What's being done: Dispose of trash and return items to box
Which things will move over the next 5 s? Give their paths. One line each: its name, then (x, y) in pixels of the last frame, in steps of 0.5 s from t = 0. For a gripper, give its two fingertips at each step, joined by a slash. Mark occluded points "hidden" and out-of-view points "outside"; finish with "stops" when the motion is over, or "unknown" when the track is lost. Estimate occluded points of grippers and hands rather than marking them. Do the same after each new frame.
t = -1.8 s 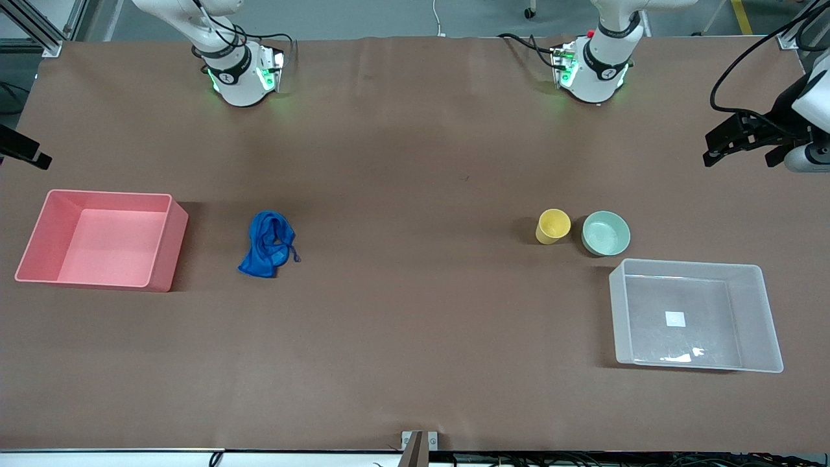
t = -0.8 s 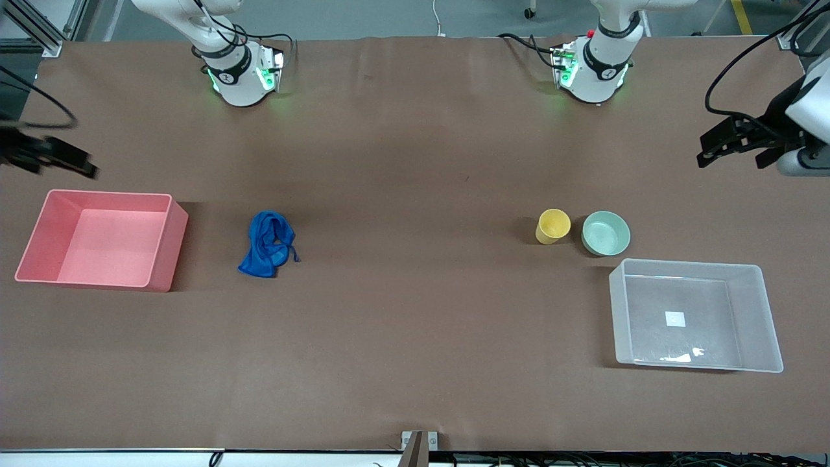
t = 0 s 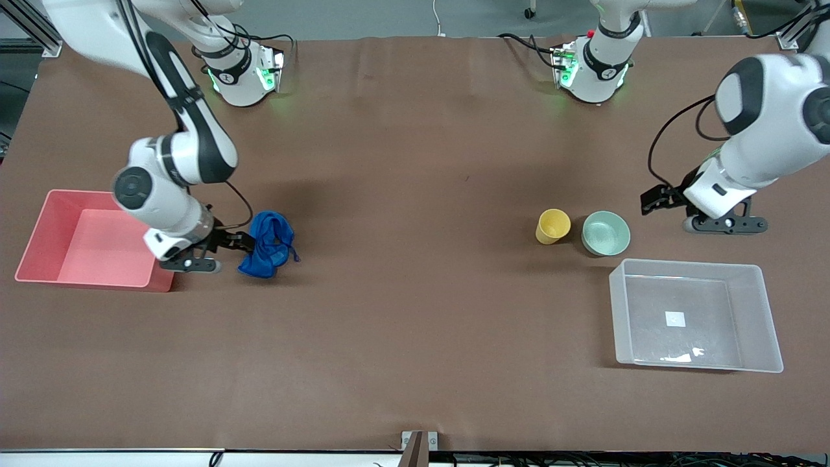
blue cloth: (268, 244) (268, 244) (264, 242) (184, 228) (121, 221) (127, 228) (133, 235) stops
mint green bowl: (606, 233) (606, 233) (606, 233) (605, 234) (616, 249) (637, 276) (659, 303) (668, 317) (662, 316) stops
robot's left gripper: (644, 213)/(685, 214) (621, 230)/(655, 230) (611, 233)/(640, 233) (620, 236)/(625, 236) (636, 224)/(638, 224) (676, 244)/(678, 244) (689, 313)/(691, 313) (685, 320)/(687, 320) (672, 315)/(681, 315) (700, 308)/(741, 311) (724, 219)/(776, 226)
robot's right gripper: (216, 249)/(251, 250) (245, 250)/(273, 250) (260, 249)/(267, 250) (178, 236)/(185, 237) (63, 221)/(70, 221) (100, 233)/(106, 233) (103, 236)/(125, 235) (62, 233)/(102, 232) (32, 196)/(79, 204) outside/(46, 163) (1, 159)/(54, 166)

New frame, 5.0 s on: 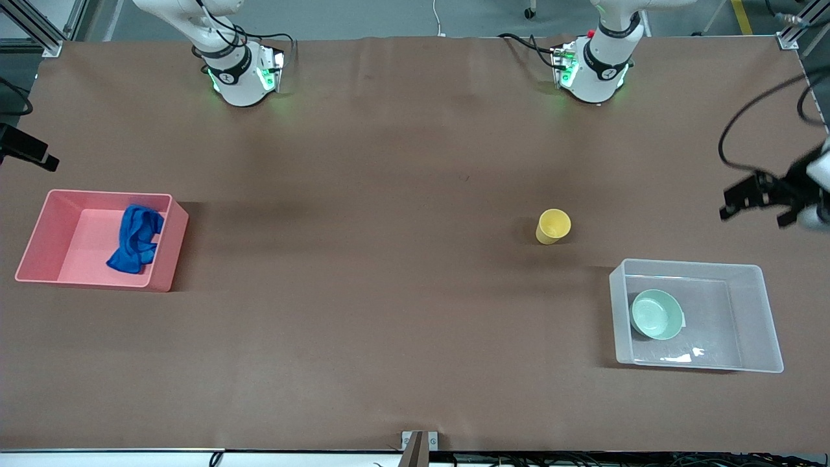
yellow cup: (552, 226) (552, 226) (552, 226) (552, 226) (552, 226) (552, 226) (559, 234) (627, 262) (693, 301) (678, 314) (659, 310)
robot's left gripper: (724, 218)/(776, 225) (700, 161)/(754, 167) (632, 183)/(681, 189) (579, 213)/(618, 219) (557, 226)/(589, 231) (556, 230)/(573, 233) (570, 236)/(571, 237) (642, 264)/(643, 264) (709, 305)/(710, 306) (691, 316)/(692, 317) (672, 311)/(678, 312)

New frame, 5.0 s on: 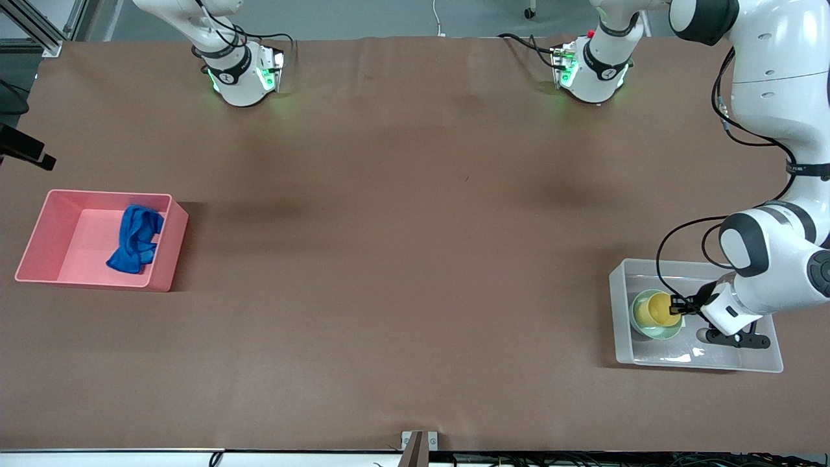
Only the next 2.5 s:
robot's left gripper: (672, 311)/(678, 312) (710, 301)/(748, 306) (707, 204)/(763, 208) (723, 155)/(783, 159) (714, 168)/(771, 172) (716, 167)/(773, 171)

